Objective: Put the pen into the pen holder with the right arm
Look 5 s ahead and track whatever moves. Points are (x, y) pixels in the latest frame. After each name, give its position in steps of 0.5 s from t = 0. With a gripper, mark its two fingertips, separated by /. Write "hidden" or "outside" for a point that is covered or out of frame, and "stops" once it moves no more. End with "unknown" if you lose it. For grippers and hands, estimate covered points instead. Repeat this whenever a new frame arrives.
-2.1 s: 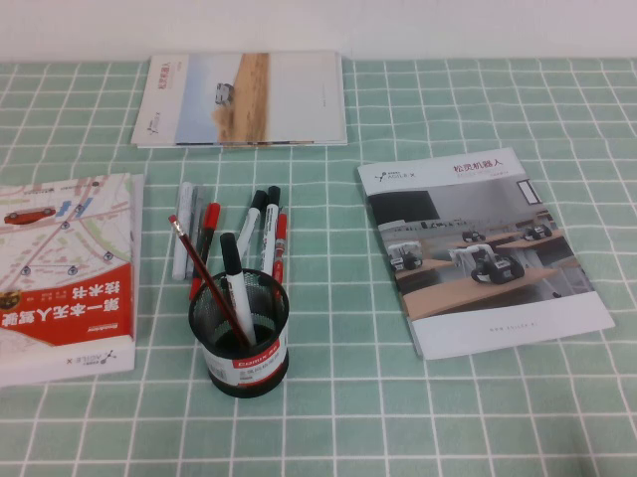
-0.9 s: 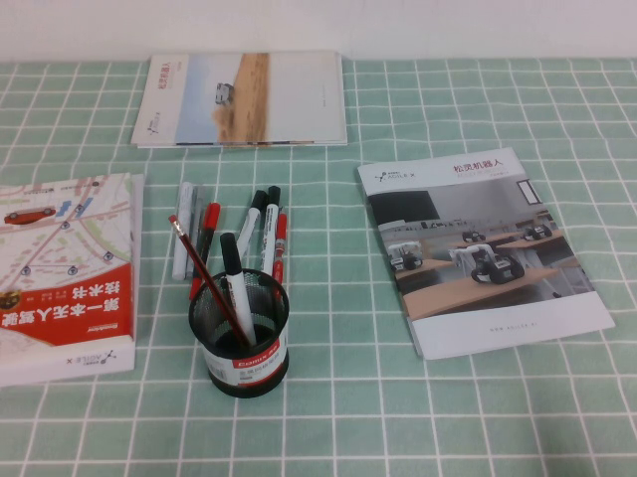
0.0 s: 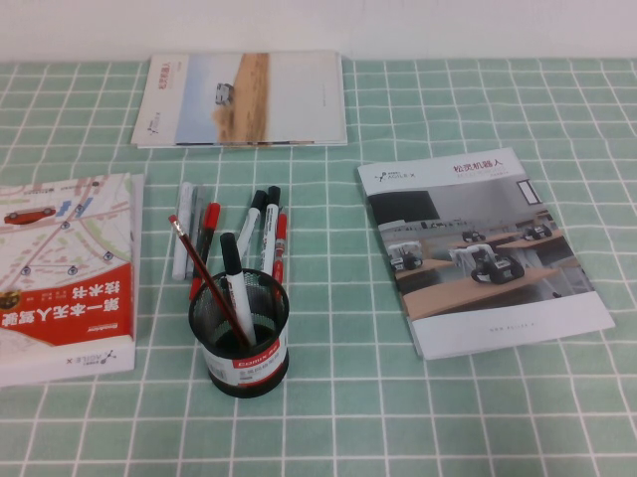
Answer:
red pen: (280, 255) (280, 255) (280, 255) (280, 255) (280, 255) (269, 255) (270, 256) (278, 256) (299, 244) (328, 223) (307, 220)
white marker with black cap: (247, 231) (247, 231) (247, 231) (247, 231) (247, 231) (244, 231) (243, 231) (241, 231) (236, 231) (230, 231) (230, 231)
white marker with black cap: (270, 233) (270, 233) (270, 233) (270, 233) (270, 233) (260, 232) (258, 232) (256, 232) stops
robot's right gripper: outside (598, 340)/(598, 340) (420, 273)/(420, 273) (310, 256)/(327, 256) (277, 229)/(297, 228) (282, 249)/(301, 247) (268, 239)/(287, 238) (272, 254)/(291, 251) (285, 255)/(292, 254) (345, 235)/(352, 233) (306, 204)/(314, 201)

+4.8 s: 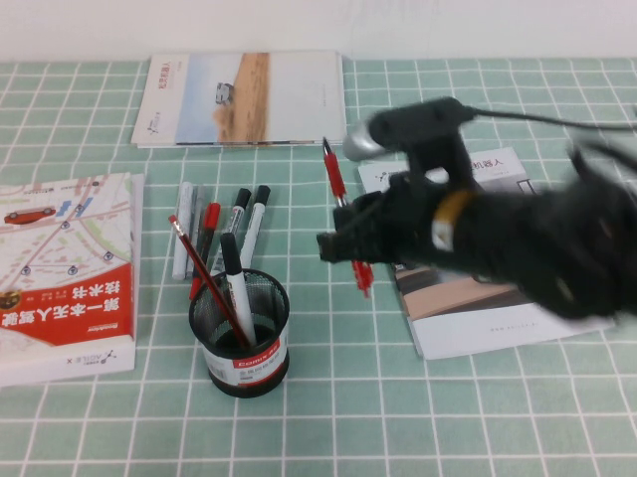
red pen: (346, 218) (249, 224) (238, 268) (218, 328) stops
robot's right gripper: (341, 218)/(349, 216) (245, 229)/(252, 223) (234, 271)/(241, 264) (239, 289)/(257, 274) (375, 300)/(376, 300) (481, 386)/(482, 386) outside outside outside outside outside

